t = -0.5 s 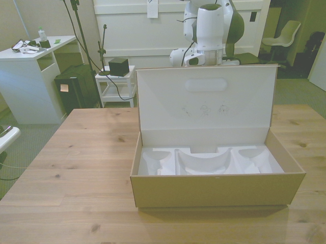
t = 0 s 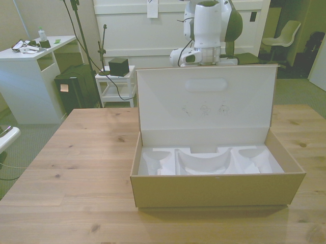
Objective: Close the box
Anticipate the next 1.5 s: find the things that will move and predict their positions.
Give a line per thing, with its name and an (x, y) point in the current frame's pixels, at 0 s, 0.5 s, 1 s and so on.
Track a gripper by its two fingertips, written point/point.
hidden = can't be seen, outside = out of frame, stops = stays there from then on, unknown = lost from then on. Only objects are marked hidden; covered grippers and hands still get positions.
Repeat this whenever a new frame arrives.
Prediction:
cardboard box with hinged lid: (212, 139) (212, 139) (214, 157) (216, 168)
robot gripper: (193, 113)/(219, 112) (175, 95)/(203, 94) (167, 98)/(197, 97) (162, 99)/(193, 98)

